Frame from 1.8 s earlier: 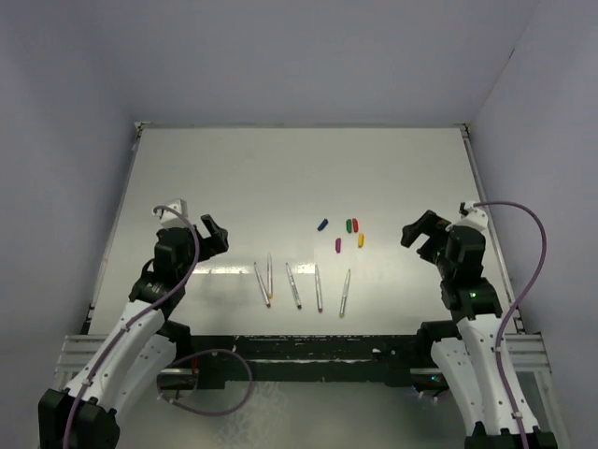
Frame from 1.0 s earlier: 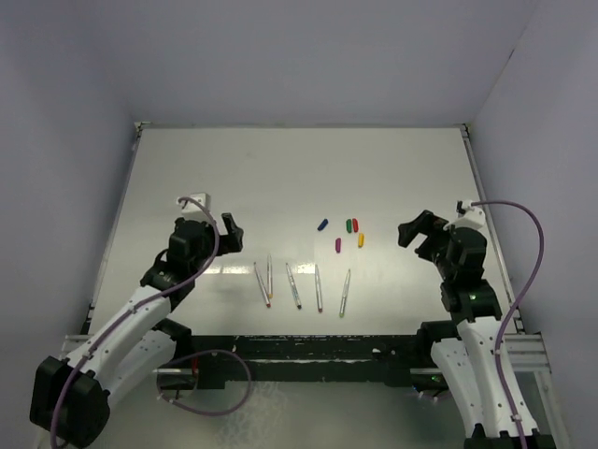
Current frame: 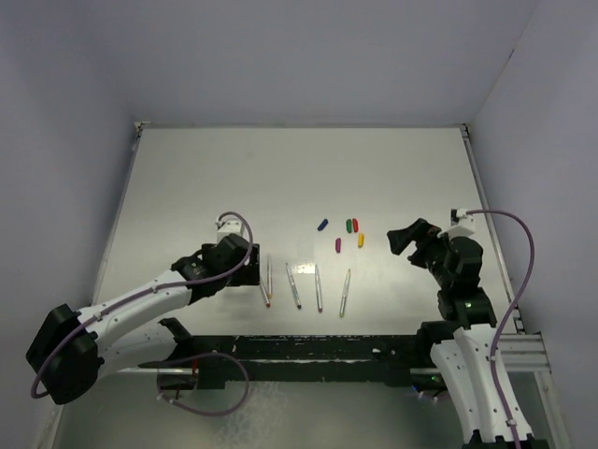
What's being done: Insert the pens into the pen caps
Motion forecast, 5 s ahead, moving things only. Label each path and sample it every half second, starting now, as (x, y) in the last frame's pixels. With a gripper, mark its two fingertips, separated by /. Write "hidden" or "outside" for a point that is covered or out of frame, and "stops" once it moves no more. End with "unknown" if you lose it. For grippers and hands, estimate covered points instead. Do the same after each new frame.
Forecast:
white pen with red end: (263, 284) (263, 284) (260, 285) (250, 292) (245, 294) (245, 295) (251, 288) (266, 272) (282, 256) (289, 258) (288, 263)
robot's left gripper: (225, 273)/(256, 273) (229, 279)/(258, 279) (236, 277)/(262, 279) (246, 286)/(252, 286) (244, 291)/(249, 291) (242, 295)/(250, 295) (245, 298)/(245, 298) (269, 271)/(269, 271) (284, 262)/(284, 262) (288, 264)/(288, 264) (287, 267)/(287, 267)
robot's right gripper: (390, 232)/(416, 241) (395, 235)/(423, 244) (396, 234)/(424, 244) (398, 233)/(425, 242) (397, 232)/(425, 241) (396, 232)/(424, 242) (397, 232)/(423, 241) (395, 232)/(411, 238) (368, 213)/(378, 214) (358, 212)/(367, 212) (356, 219)/(365, 218)

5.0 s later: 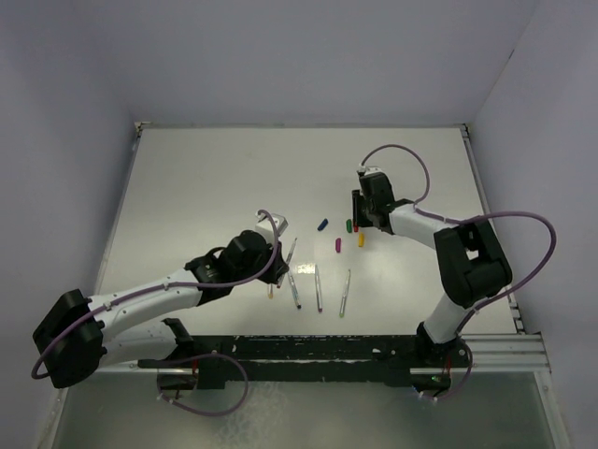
white pen with red end: (288, 263) (287, 265) (287, 265) (285, 266) (302, 261) (321, 259) (328, 257) stops
red pen cap: (355, 225) (355, 225) (355, 225) (357, 224) (351, 214) (343, 211) (339, 215) (338, 218) stops
robot's left gripper: (287, 268)/(287, 268) (286, 269)/(286, 269) (286, 269)/(286, 269) (285, 271)/(285, 271) (298, 265)/(298, 265) (324, 268)/(324, 268) (327, 263)/(327, 263) stops
robot's right gripper: (356, 219)/(365, 218) (354, 221)/(363, 220) (353, 223)/(361, 222) (358, 220)/(358, 220) (355, 196)/(355, 196) (341, 207)/(341, 207) (339, 212)/(339, 212) (339, 213)/(339, 213) stops

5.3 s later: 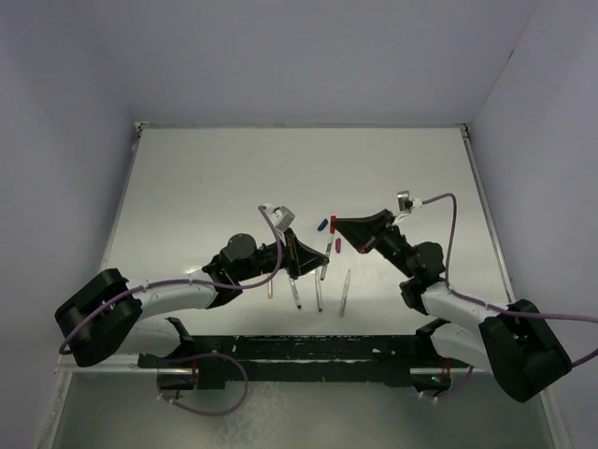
white pen with red end: (328, 254) (324, 254) (316, 254) (305, 252) (294, 245) (283, 225) (268, 210) (267, 212) stops
red pen cap: (333, 224) (326, 229) (318, 232) (306, 231) (293, 224) (282, 203) (268, 190) (269, 193) (268, 197) hidden hidden
robot's left gripper: (328, 259)/(328, 259) (325, 257)/(325, 257) (316, 258)/(316, 258) (306, 256)/(306, 256) (294, 250)/(294, 250) (285, 228)/(285, 228) (268, 213)/(268, 213) (267, 215)/(269, 216) (263, 219)/(270, 219) (271, 190)/(278, 189) (305, 184)/(309, 189)
robot's right gripper: (333, 220)/(333, 220) (325, 228)/(325, 228) (317, 233)/(317, 233) (306, 233)/(306, 233) (293, 228)/(293, 228) (293, 217)/(302, 213) (320, 221)/(336, 218) (323, 226)/(340, 224) (328, 221)/(344, 221) (335, 221)/(353, 222) (338, 220)/(356, 222)

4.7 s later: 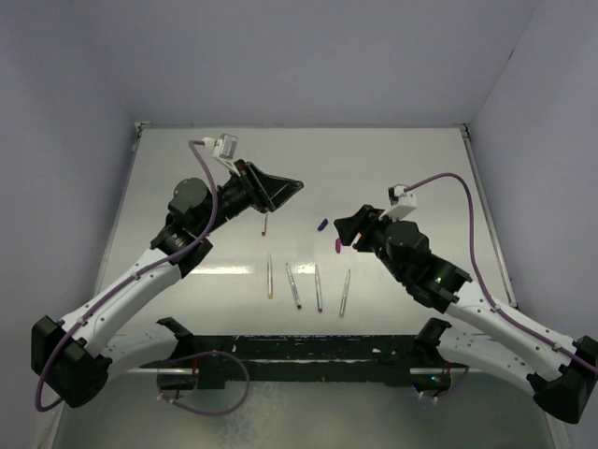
robot's left gripper: (294, 181)/(301, 183) (301, 184)/(303, 191) (296, 178)/(297, 189) (289, 177)/(290, 190) (295, 181)/(297, 194) (263, 190)/(279, 196) (258, 246)/(276, 249) (258, 262)/(276, 265) (263, 269)/(277, 271) (264, 269)/(274, 271) (261, 277)/(272, 279)
robot's right gripper: (337, 220)/(354, 221) (350, 218)/(369, 222) (358, 217)/(377, 222) (357, 218)/(376, 223) (354, 219)/(374, 223) (356, 220)/(384, 228) (369, 219)/(398, 229) (372, 221)/(401, 232) (373, 222)/(401, 232) (379, 221)/(406, 232) (382, 222)/(409, 233)

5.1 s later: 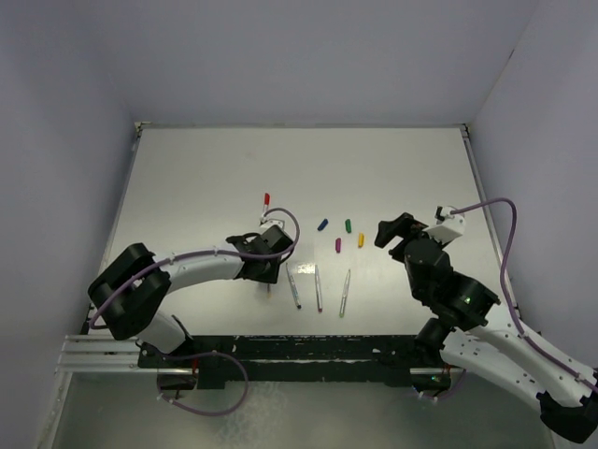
white pen with yellow end: (269, 276) (271, 274) (267, 276) (275, 277) (282, 276) (288, 274) (288, 274) (289, 272) (313, 265) (328, 262) (330, 259)
yellow pen cap: (361, 240) (361, 240) (361, 240) (361, 240) (361, 240) (361, 240) (358, 240) (360, 239) (352, 221) (345, 222) (342, 222)
robot's left gripper: (261, 276)/(272, 278) (272, 272)/(272, 272) (266, 276)/(266, 276) (276, 271)/(276, 271) (291, 271)/(291, 271) (290, 272)/(290, 272) (290, 272)/(290, 272) (291, 270)/(291, 270) (317, 264)/(317, 264) (330, 260)/(330, 260) (331, 257)/(331, 257)
robot's right gripper: (382, 222)/(409, 233) (384, 223)/(411, 234) (374, 229)/(404, 238) (373, 227)/(393, 231) (359, 235)/(373, 236) (354, 234)/(367, 234) (358, 233)/(358, 233) (359, 232)/(359, 232) (353, 210)/(353, 210) (347, 211)/(347, 211) (345, 212)/(345, 212)

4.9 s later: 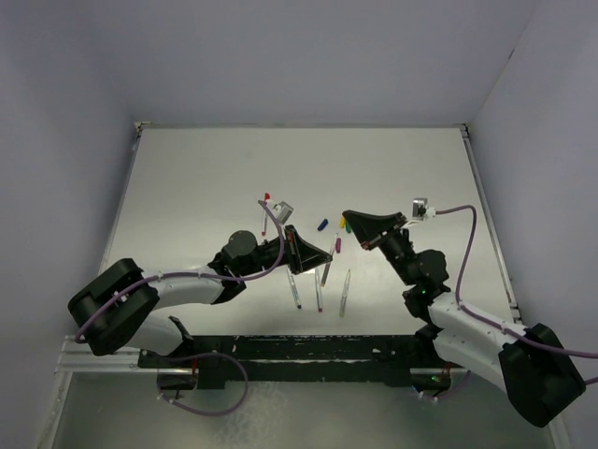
white pen with yellow end: (330, 259) (329, 259) (329, 259) (328, 259) (327, 259) (325, 258) (323, 257) (321, 256) (320, 251) (313, 248) (311, 226)
yellow pen cap: (343, 222) (337, 226) (337, 226) (337, 226) (335, 228) (332, 231) (330, 233) (330, 234) (327, 229) (322, 227) (318, 205)
robot's left gripper: (331, 257)/(331, 257) (332, 257)/(332, 257) (331, 258)/(331, 258) (329, 257)/(329, 257) (329, 258)/(329, 258) (326, 253)/(326, 253) (325, 252)/(325, 252) (323, 251)/(323, 251) (323, 243)/(323, 243) (316, 240)/(316, 240) (313, 222)/(313, 222)
robot's right gripper: (346, 211)/(346, 211) (339, 215)/(339, 215) (340, 215)/(340, 215) (340, 215)/(340, 215) (337, 217)/(337, 217) (334, 221)/(334, 221) (332, 224)/(332, 224) (334, 226)/(334, 226) (328, 222)/(328, 222) (325, 221)/(325, 221) (323, 223)/(336, 220)

